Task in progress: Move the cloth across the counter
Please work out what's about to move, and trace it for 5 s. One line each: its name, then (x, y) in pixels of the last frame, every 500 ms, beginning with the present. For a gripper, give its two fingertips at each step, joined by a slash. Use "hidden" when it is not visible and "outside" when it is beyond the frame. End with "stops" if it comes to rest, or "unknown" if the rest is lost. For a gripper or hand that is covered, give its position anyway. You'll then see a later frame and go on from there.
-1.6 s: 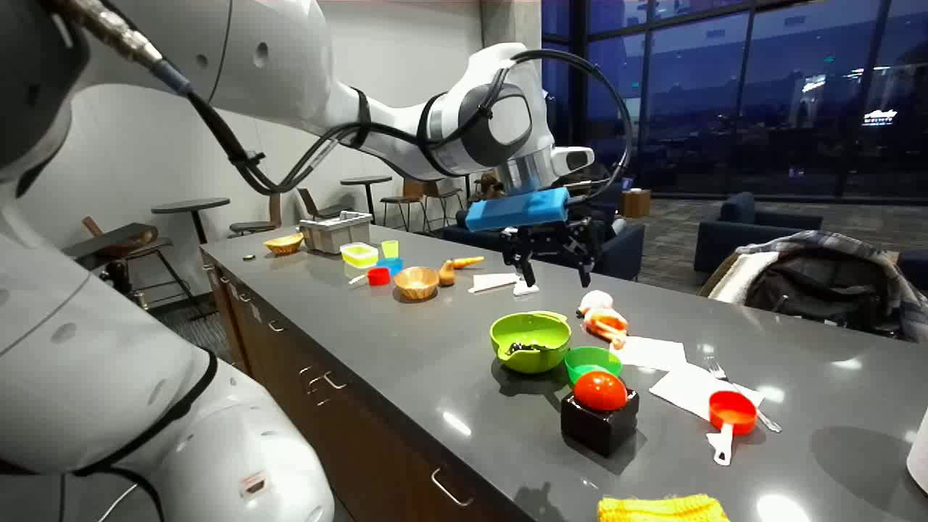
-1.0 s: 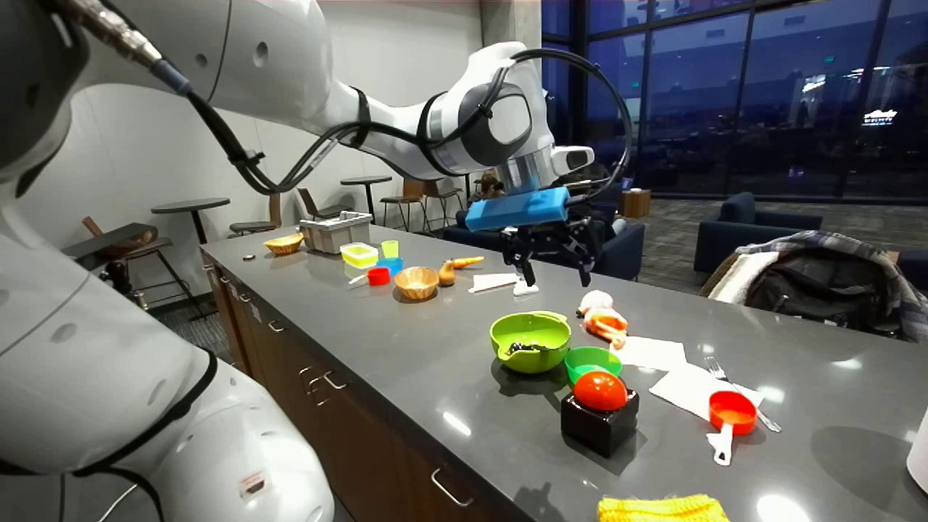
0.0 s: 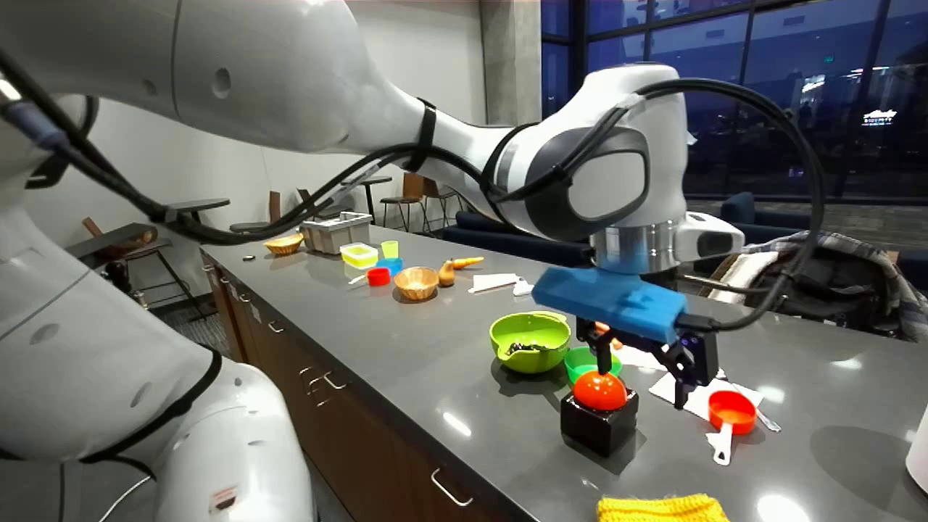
yellow knitted cloth: (663, 516) (663, 516) (663, 516) (663, 516) (663, 516) (663, 516) (663, 516) (662, 516) (658, 515) (637, 497) (577, 432)
gripper: (680, 402)/(609, 373) (715, 495)/(636, 446) (715, 505)/(636, 455) (671, 490)/(606, 447) (663, 497)/(602, 456) outside/(620, 486) outside/(626, 501) outside/(644, 509) outside/(663, 518) (639, 478)/(636, 476) (577, 375)/(575, 374)

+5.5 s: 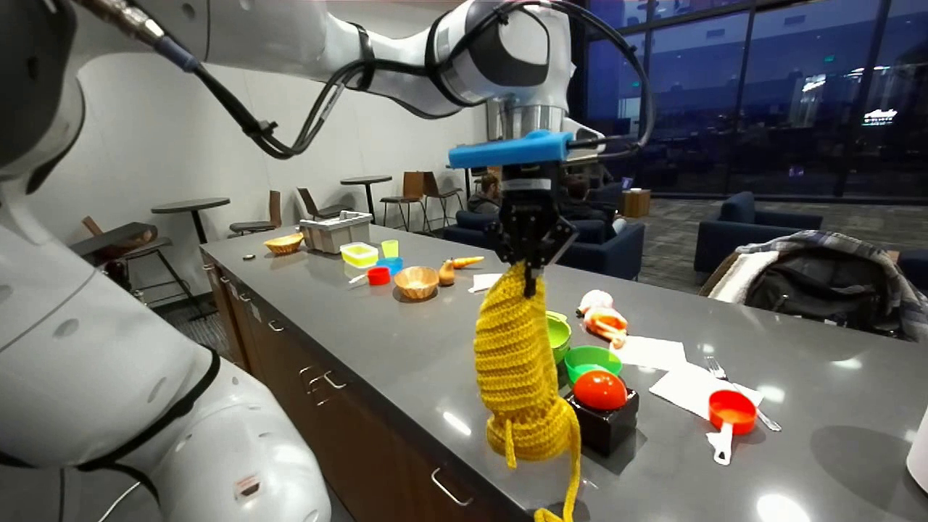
yellow knitted cloth: (521, 371) (491, 347) (484, 376) (478, 397) (467, 395) (456, 394) (449, 393) (446, 394) stops
gripper: (529, 297)/(527, 297) (500, 276)/(498, 276) (488, 313)/(486, 313) (480, 336)/(478, 335) (458, 326)/(456, 325) (434, 332)/(432, 332) (434, 346)/(422, 340) (459, 345)/(431, 332) (510, 360)/(471, 348) (529, 395)/(487, 379) (511, 420)/(470, 399)

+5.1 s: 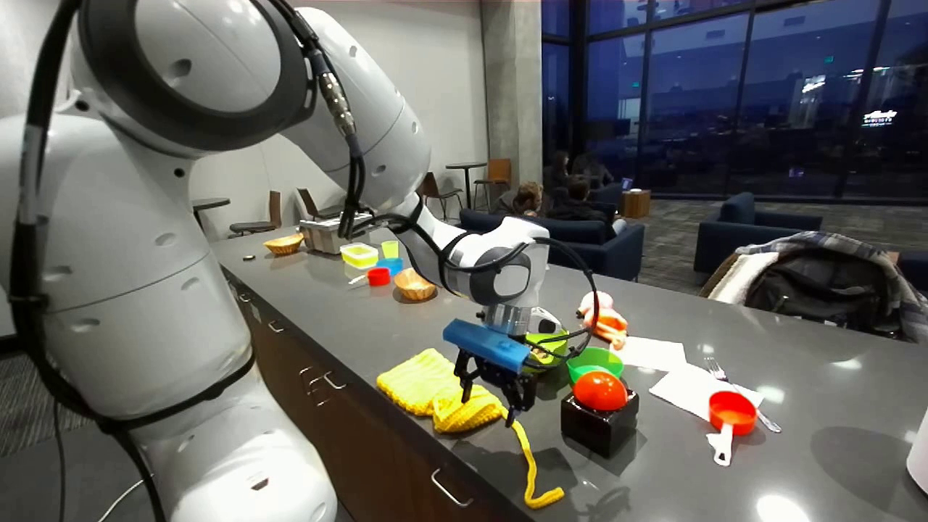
yellow knitted cloth: (441, 396) (441, 396) (441, 396) (441, 396) (441, 396) (442, 395) (451, 396) (464, 399) (475, 401) (470, 401) (465, 409)
gripper: (509, 423)/(468, 402) (499, 432)/(459, 410) (478, 424)/(438, 403) (481, 418)/(442, 399) (483, 417)/(451, 402) (478, 410)/(469, 406) (499, 407)/(496, 407) (521, 402)/(518, 402) (503, 375)/(501, 376) (477, 368)/(474, 369) (465, 377)/(463, 378)

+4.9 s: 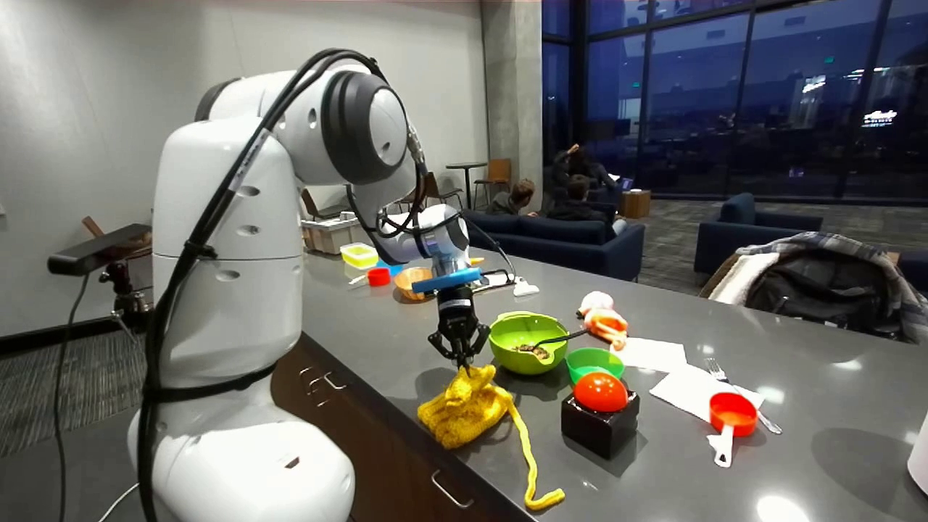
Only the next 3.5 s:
gripper: (467, 377)/(465, 377) (445, 381)/(443, 381) (441, 382)/(424, 380) (464, 362)/(429, 360) (509, 341)/(468, 336) (544, 349)/(500, 338) (591, 347)/(543, 335) (647, 319)/(594, 311)

